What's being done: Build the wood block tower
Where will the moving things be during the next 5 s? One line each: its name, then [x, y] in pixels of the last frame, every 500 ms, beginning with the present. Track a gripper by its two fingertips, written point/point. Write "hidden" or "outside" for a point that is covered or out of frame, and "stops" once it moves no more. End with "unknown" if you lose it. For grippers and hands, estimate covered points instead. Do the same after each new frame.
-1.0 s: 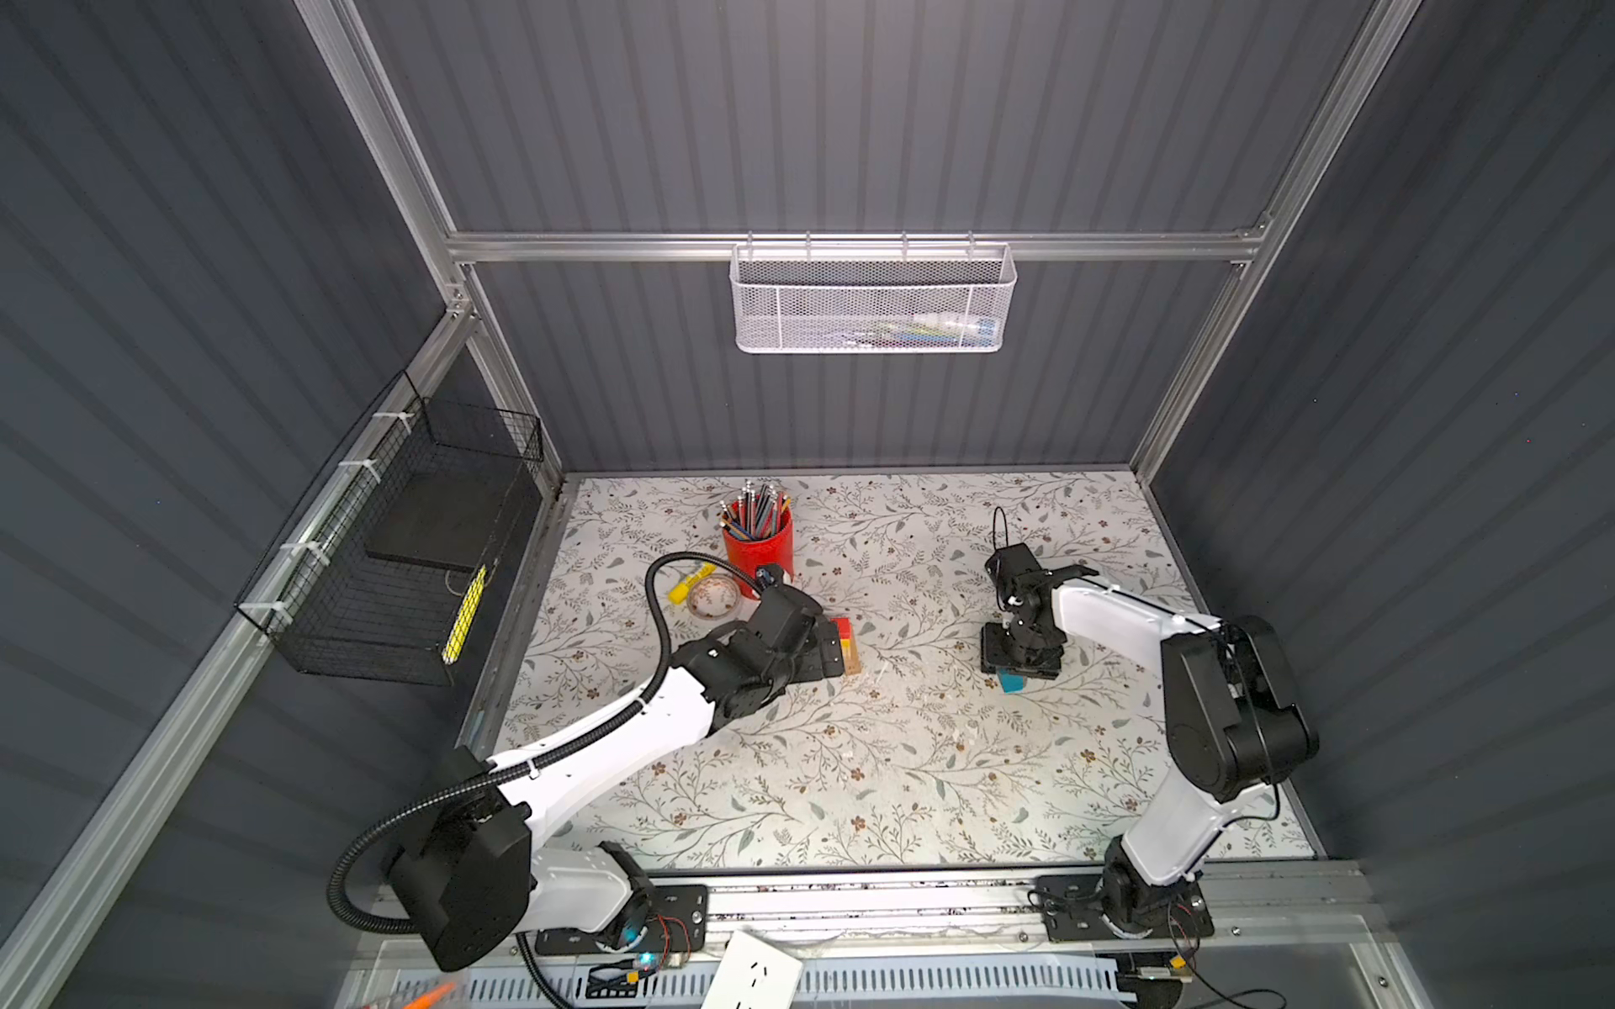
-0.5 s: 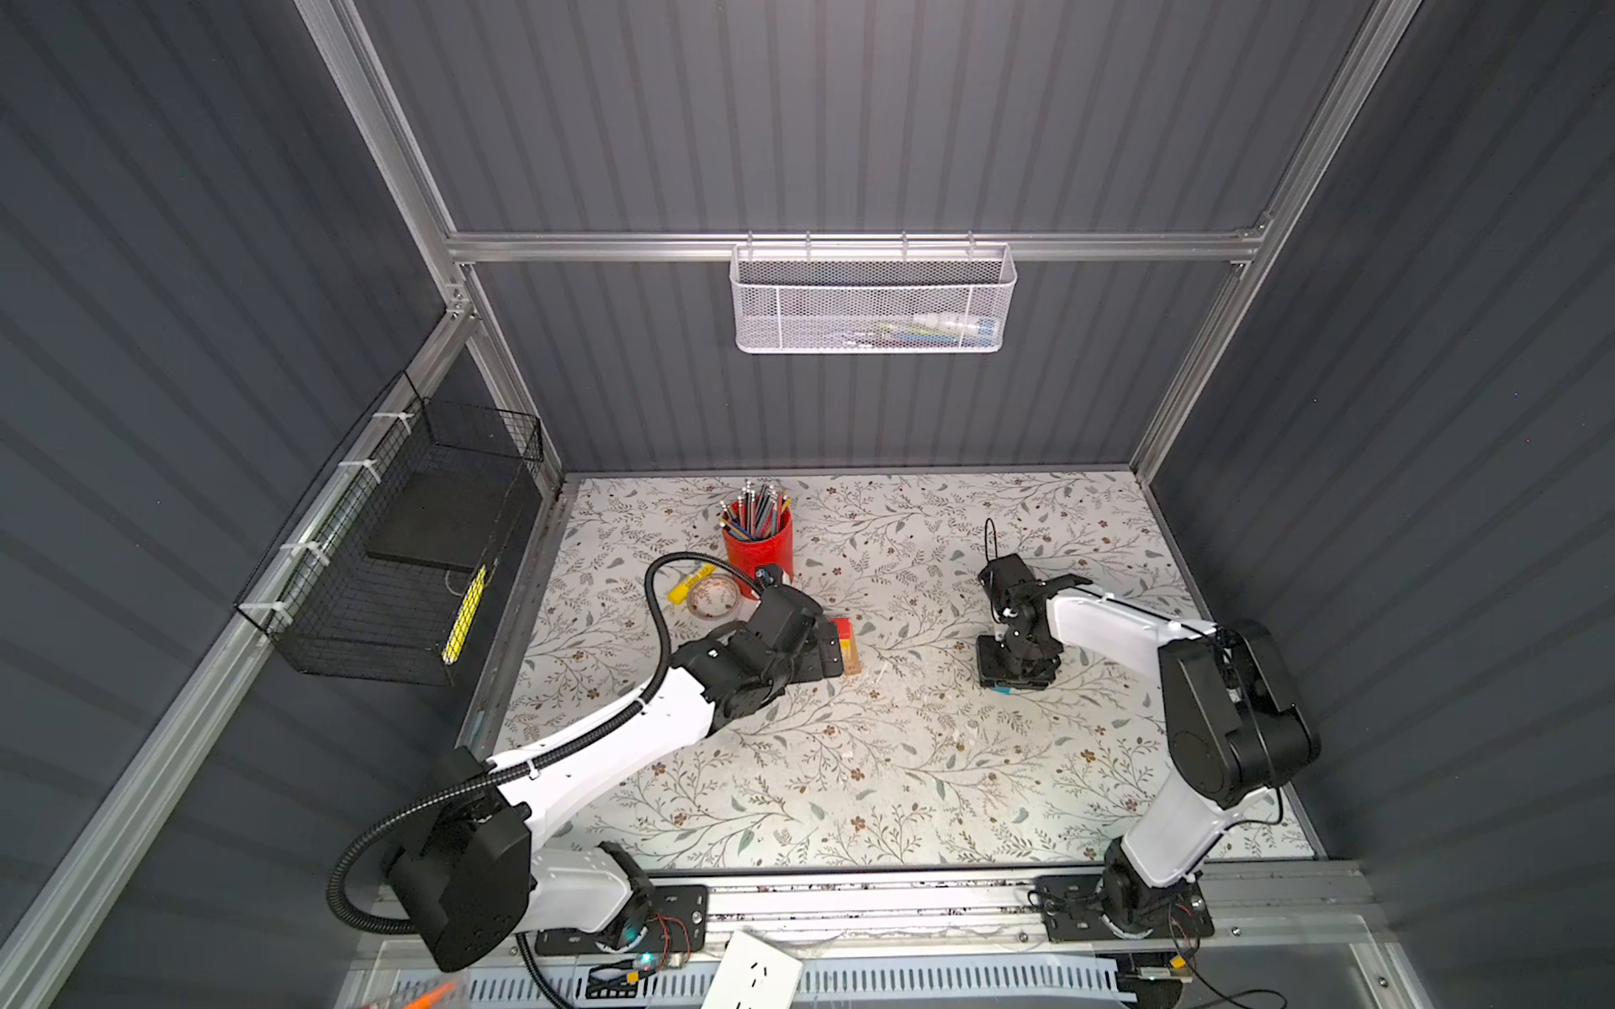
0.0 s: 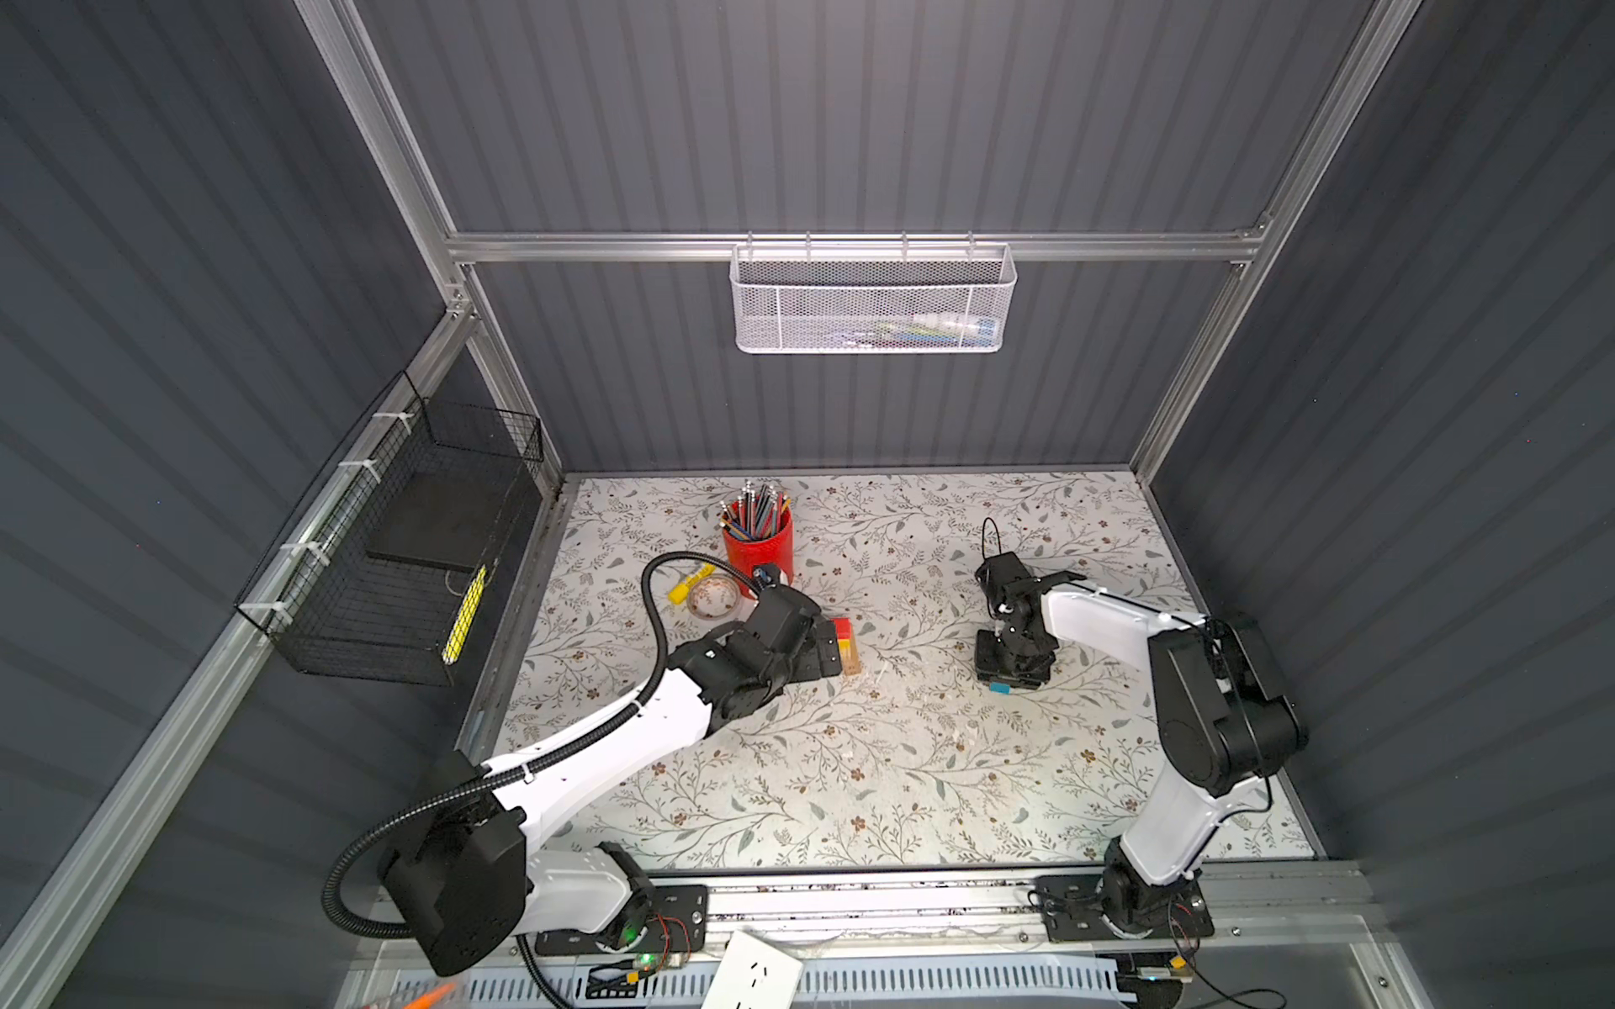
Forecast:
small blue block: [999, 684] [997, 681] [969, 651] [908, 638] [848, 626] stops
robot's left gripper: [770, 649]/[834, 640] [770, 649]/[833, 640] [752, 638]/[817, 628] [714, 649]/[778, 632] [697, 660]/[762, 641] stops
robot's right gripper: [983, 680]/[1010, 685] [987, 677]/[1006, 680] [953, 649]/[973, 649] [857, 621]/[877, 620] [832, 623]/[852, 623] stops

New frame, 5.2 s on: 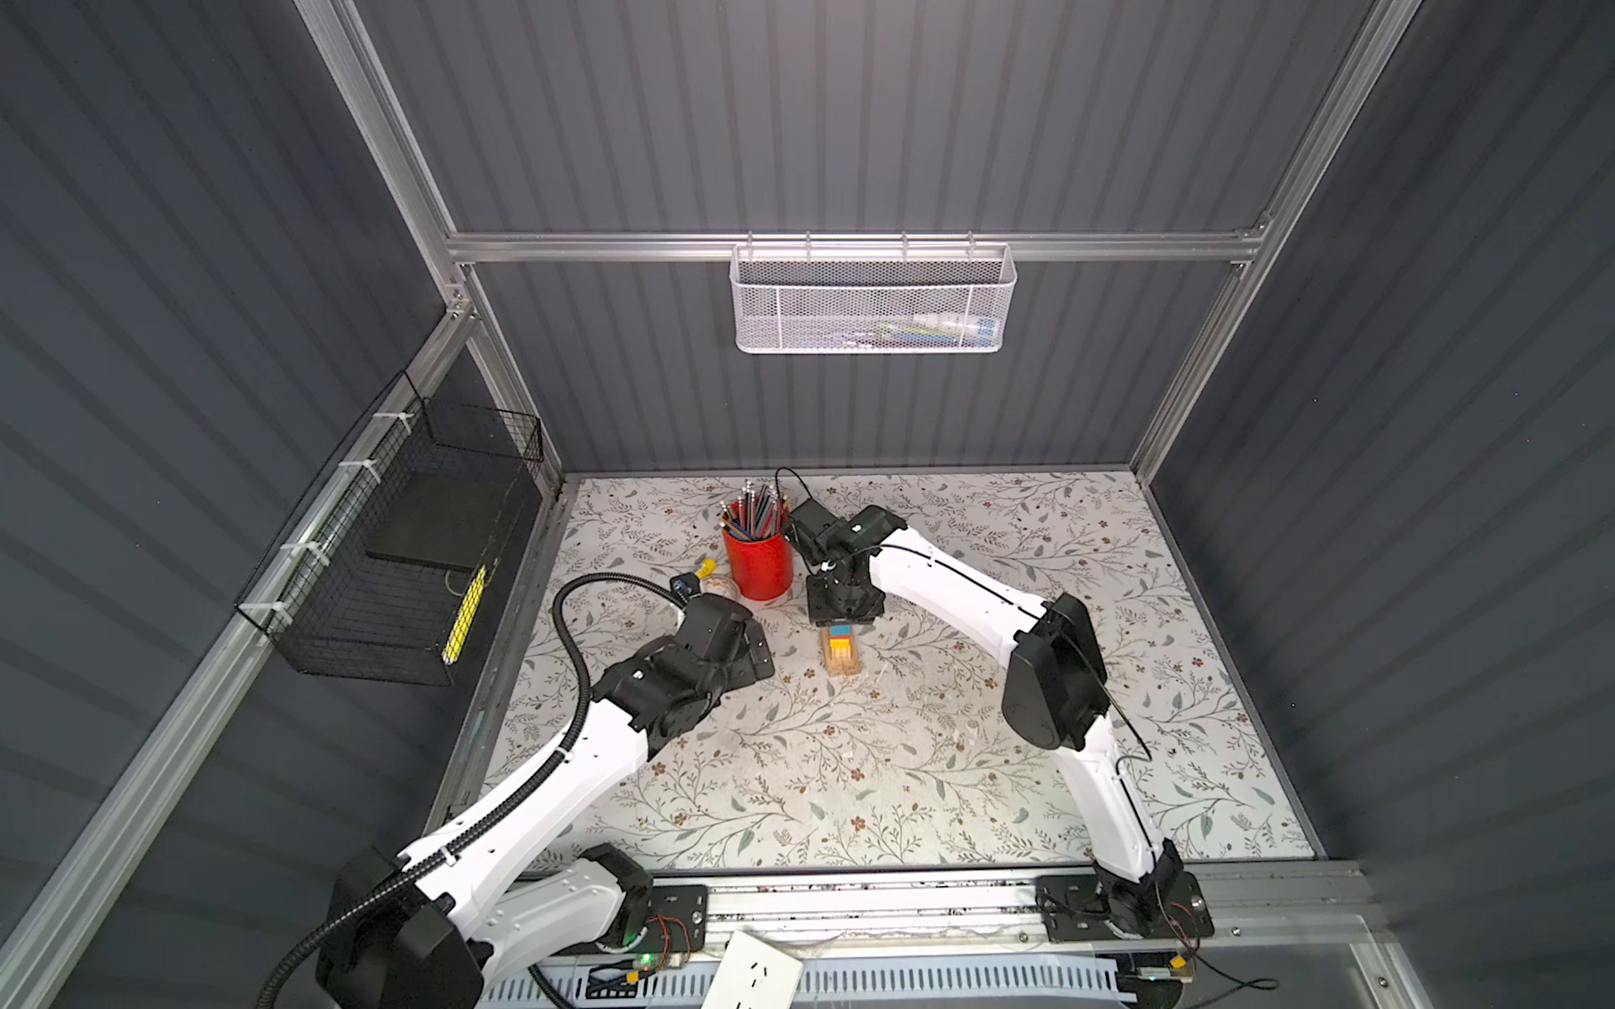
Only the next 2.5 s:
robot's left gripper: [693, 661]/[759, 642] [693, 658]/[758, 639] [637, 608]/[703, 584] [601, 643]/[663, 629] [627, 617]/[687, 612] [627, 612]/[686, 607]
robot's right gripper: [826, 620]/[849, 618] [820, 611]/[870, 609] [1002, 576]/[1071, 587] [1084, 612]/[1148, 633] [1047, 606]/[1107, 613] [1049, 595]/[1108, 601]

